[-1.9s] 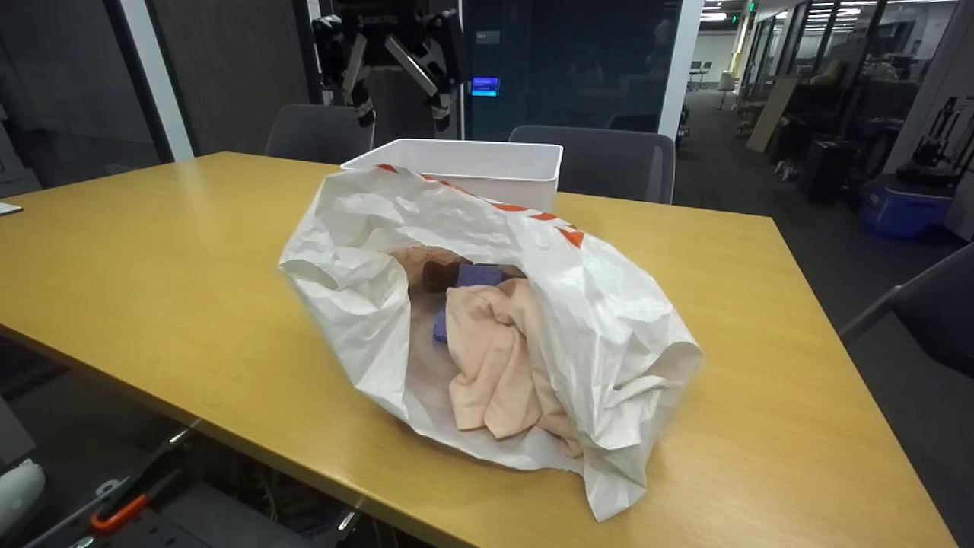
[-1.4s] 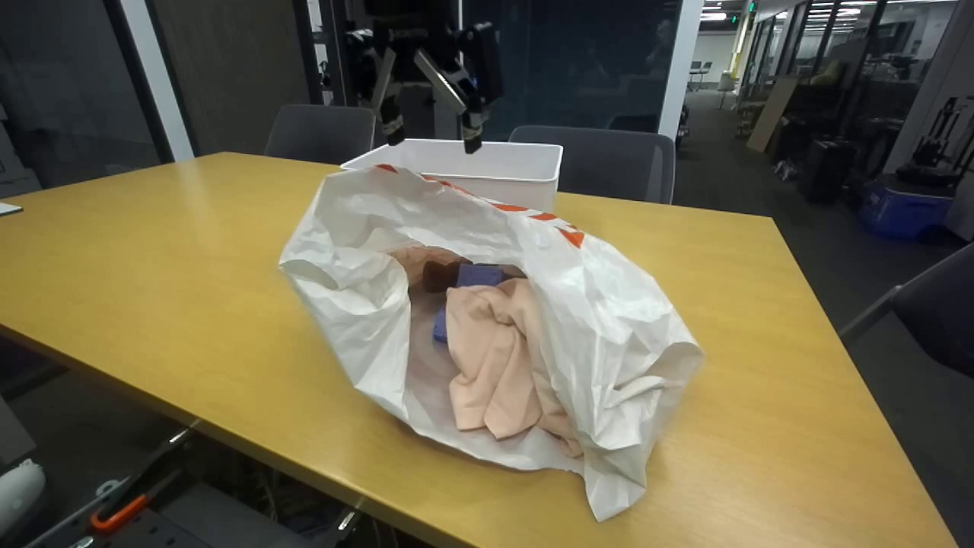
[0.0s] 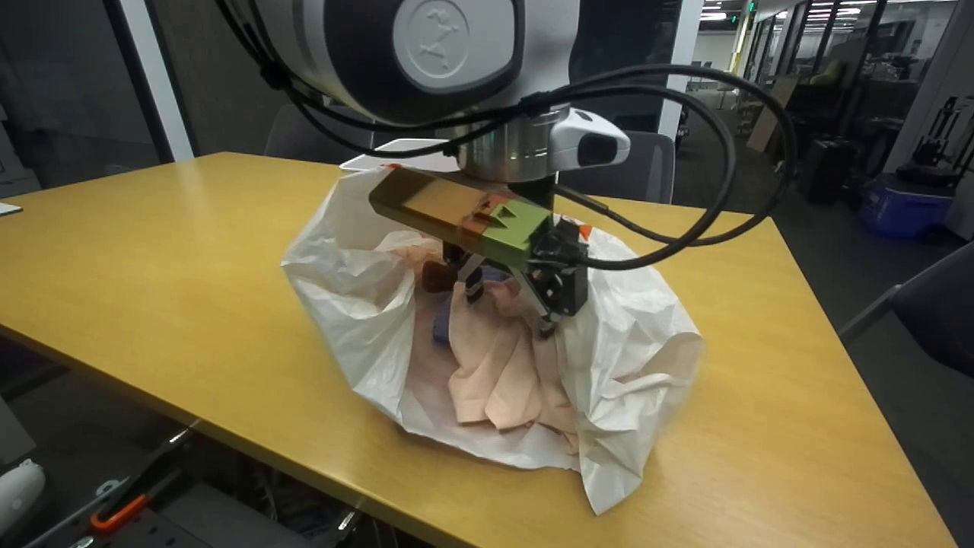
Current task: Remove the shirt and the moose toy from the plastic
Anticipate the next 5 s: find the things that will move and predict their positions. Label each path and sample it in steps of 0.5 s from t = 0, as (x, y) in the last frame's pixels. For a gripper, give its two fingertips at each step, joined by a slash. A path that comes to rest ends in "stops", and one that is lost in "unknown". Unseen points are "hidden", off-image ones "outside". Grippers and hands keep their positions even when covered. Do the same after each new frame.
peach shirt: (504, 350) (515, 341) (517, 347) (513, 368) (490, 337) (454, 268) (385, 149) (299, 107) (248, 96) (294, 173) (341, 249)
gripper: (545, 334)/(476, 303) (563, 308)/(520, 294) (554, 312)/(547, 310) (538, 345)/(531, 342) (473, 322)/(465, 318) (473, 139)/(462, 138) outside outside outside (311, 6)/(306, 10) (345, 97)/(310, 113)

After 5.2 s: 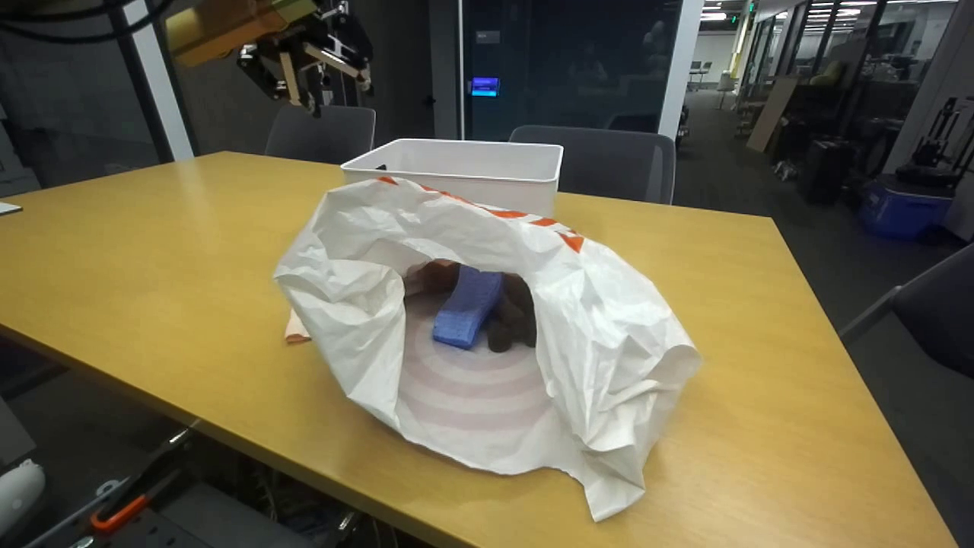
gripper: (369, 92)/(321, 112) (483, 109)/(413, 137) (528, 251)/(439, 255) (493, 345)/(402, 323) (472, 348)/(389, 320) (482, 340)/(414, 312) (469, 317)/(407, 289) (454, 361)/(390, 331) (437, 366)/(404, 352) (439, 390)/(393, 369) (481, 354)/(407, 331)

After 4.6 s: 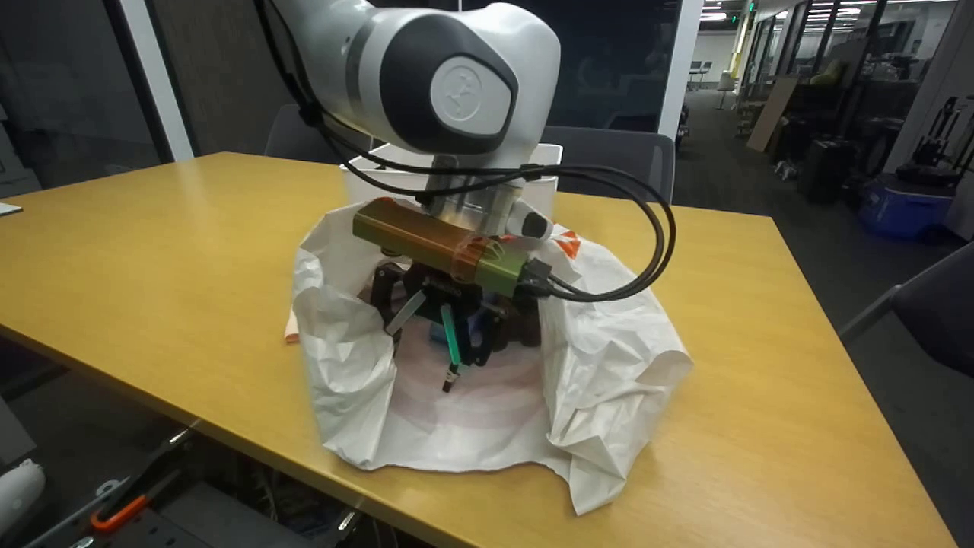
brown moose toy: (493, 306) (493, 305) (493, 304) (497, 304) (502, 304) (506, 304) (508, 302) (512, 302) (510, 307) (487, 329) (451, 356)
white plastic bag: (489, 344) (492, 344) (495, 344) (498, 346) (503, 351) (508, 350) (509, 349) (514, 350) (515, 357) (512, 359) (506, 360)
blue block: (464, 307) (464, 307) (464, 306) (466, 307) (467, 309) (472, 310) (477, 307) (479, 308) (477, 313) (449, 311) (404, 315)
gripper: (446, 389)/(390, 365) (488, 342)/(415, 322) (526, 303)/(452, 297) (543, 294)/(473, 292) (551, 310)/(484, 308) (556, 309)/(491, 307) (543, 319)/(499, 316) (526, 320)/(518, 319) (528, 323)/(523, 322) (497, 331)/(492, 330) (437, 318)/(430, 316)

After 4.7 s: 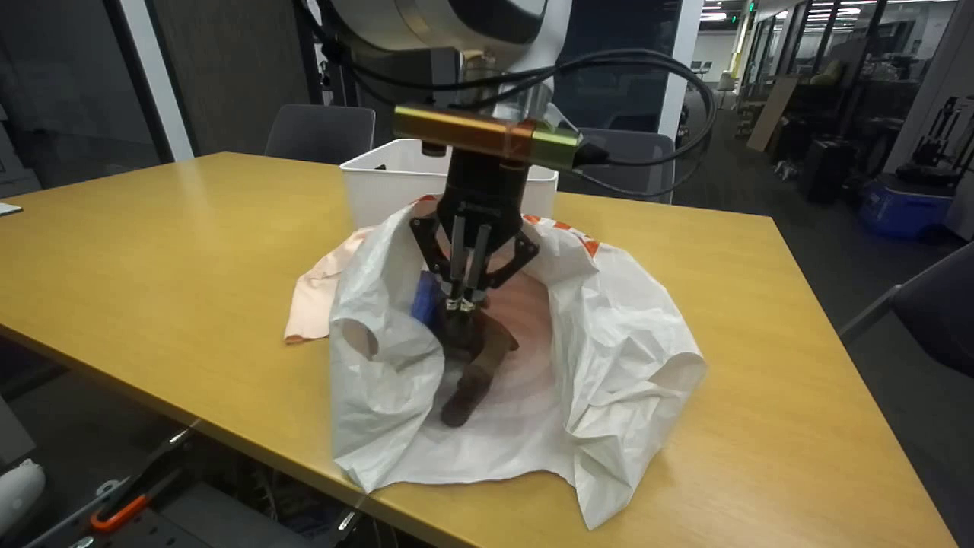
brown moose toy: (467, 347) (443, 359) (513, 307) (568, 237) (623, 166) (670, 105) (690, 82) (496, 85) (355, 125) (319, 206) (313, 234)
blue block: (425, 306) (388, 324) (382, 373) (389, 376) (396, 378) (395, 383) (362, 394) stops
gripper: (464, 324)/(458, 323) (440, 311)/(432, 309) (521, 228)/(511, 229) (542, 32)/(531, 38) outside outside outside outside (389, 82)/(384, 85) (349, 171)/(343, 173) (370, 177)/(324, 179)

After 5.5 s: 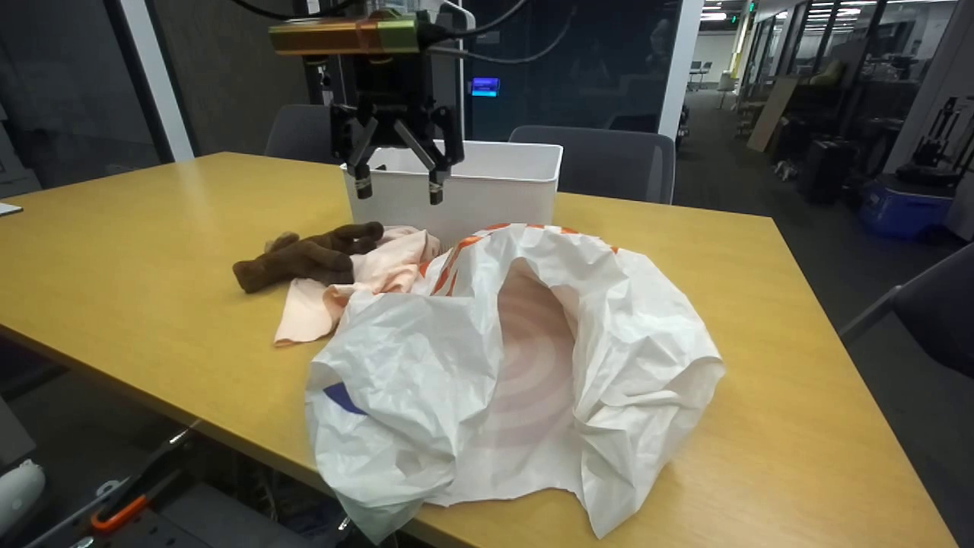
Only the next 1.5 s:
gripper: (436, 203)/(370, 199) (467, 208)/(395, 195) (475, 211)/(401, 191) (461, 183)/(386, 166)

